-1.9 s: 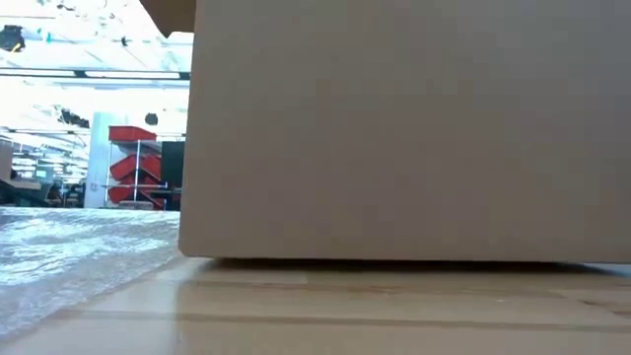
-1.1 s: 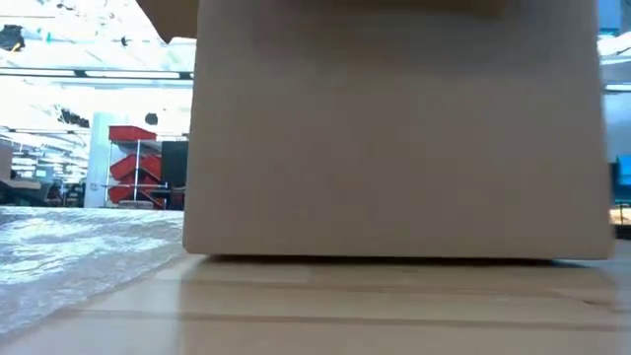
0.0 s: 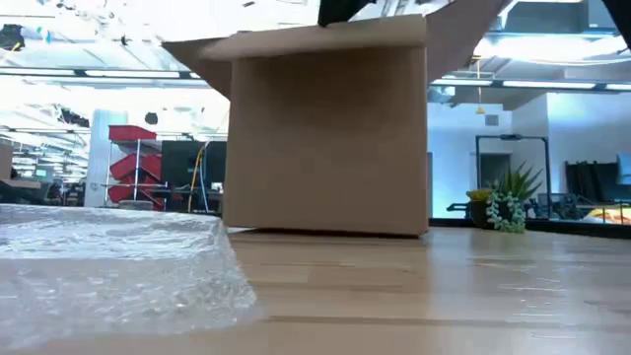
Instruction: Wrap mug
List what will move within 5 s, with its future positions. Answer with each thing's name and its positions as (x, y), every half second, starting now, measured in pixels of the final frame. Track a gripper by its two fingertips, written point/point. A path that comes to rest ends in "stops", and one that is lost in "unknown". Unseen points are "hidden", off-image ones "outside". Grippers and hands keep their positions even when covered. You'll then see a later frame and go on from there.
bubble wrap sheet: (114, 272) (114, 272) (114, 272) (114, 272) (114, 272) (114, 272) (114, 272) (153, 277) (182, 234) (192, 221) (195, 234)
left gripper: outside outside outside outside outside outside outside (0, 189)/(8, 168) outside (93, 55)/(103, 56) (78, 70)/(89, 71)

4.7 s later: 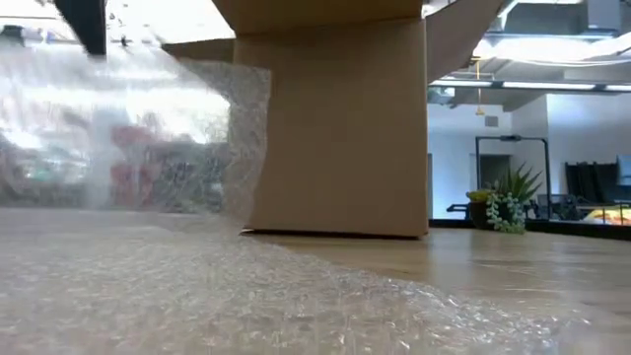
bubble wrap sheet: (192, 227) (197, 239) (202, 251) (210, 264) (217, 276) (247, 238) (276, 201) (306, 163) (315, 132) (315, 142) (314, 156)
left gripper: (93, 55)/(103, 56) (69, 80)/(79, 81) (45, 106)/(56, 106) outside outside outside outside (20, 173)/(47, 163) (153, 34)/(170, 32) (171, 56)/(190, 51) (170, 68)/(191, 63)

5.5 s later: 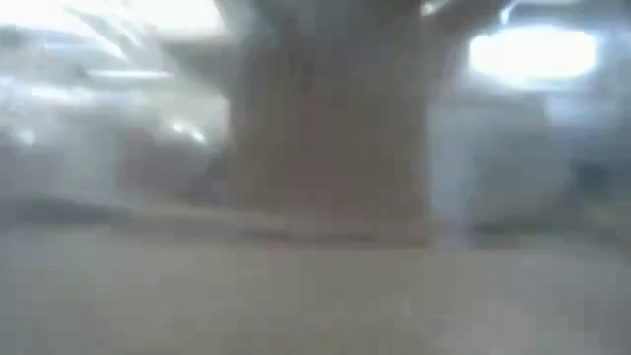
bubble wrap sheet: (311, 177) (261, 206) (249, 224) (244, 226) (247, 225) (248, 224) (255, 234) (278, 252) (300, 269) (314, 280) (314, 280)
blue and white floral mug: hidden hidden hidden hidden hidden hidden hidden hidden hidden (566, 98) (476, 107)

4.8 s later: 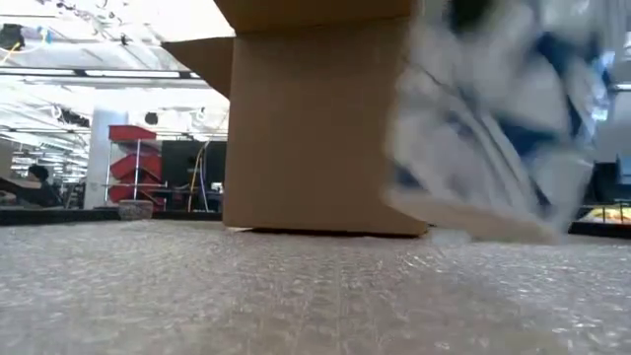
blue and white floral mug: (501, 104) (440, 113) (402, 127) (364, 140) (334, 151) (333, 151) (326, 151) (318, 151) (242, 84) (250, 148) (239, 158)
right gripper: (458, 32)/(475, 35) (380, 78)/(399, 79) outside outside outside (534, 78)/(544, 77) (465, 110)/(478, 106) (396, 142)/(412, 136) (329, 76)/(343, 69) (325, 136)/(337, 128) (308, 81)/(325, 100)

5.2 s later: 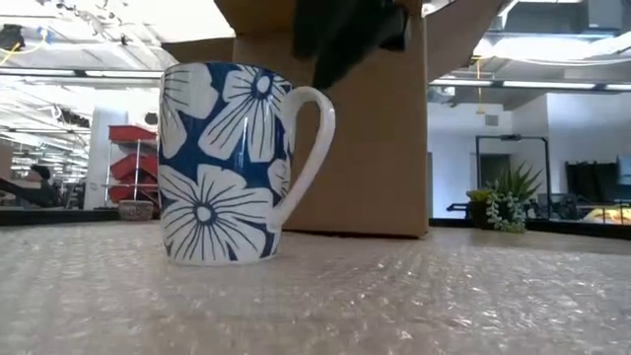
bubble wrap sheet: (314, 280) (314, 280) (316, 281) (319, 282) (321, 281) (322, 280) (323, 278) (310, 250) (294, 216) (304, 191) (318, 184)
blue and white floral mug: (235, 163) (235, 163) (254, 162) (274, 161) (279, 162) (278, 162) (278, 162) (265, 158) (249, 153) (251, 159) (251, 159)

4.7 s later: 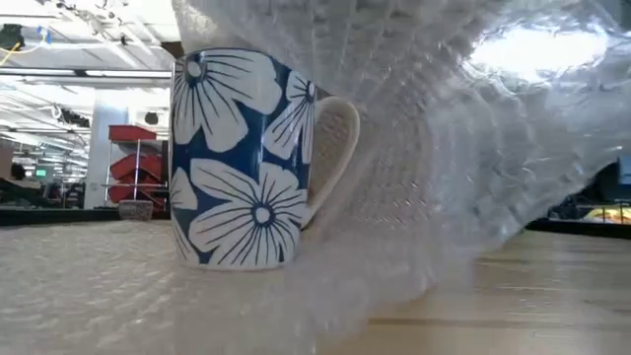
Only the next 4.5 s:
bubble wrap sheet: (315, 185) (320, 183) (309, 177) (306, 176) (311, 179) (318, 183) (325, 187) (314, 191) (312, 191) (288, 197)
blue and white floral mug: (251, 159) (251, 159) (251, 159) (251, 159) (254, 159) (256, 159) (259, 159) (264, 160) (272, 162) (275, 163)
left gripper: outside outside outside outside outside outside (286, 54)/(311, 51) (274, 57)/(320, 59) (243, 61)/(278, 57) (242, 71)/(286, 67)

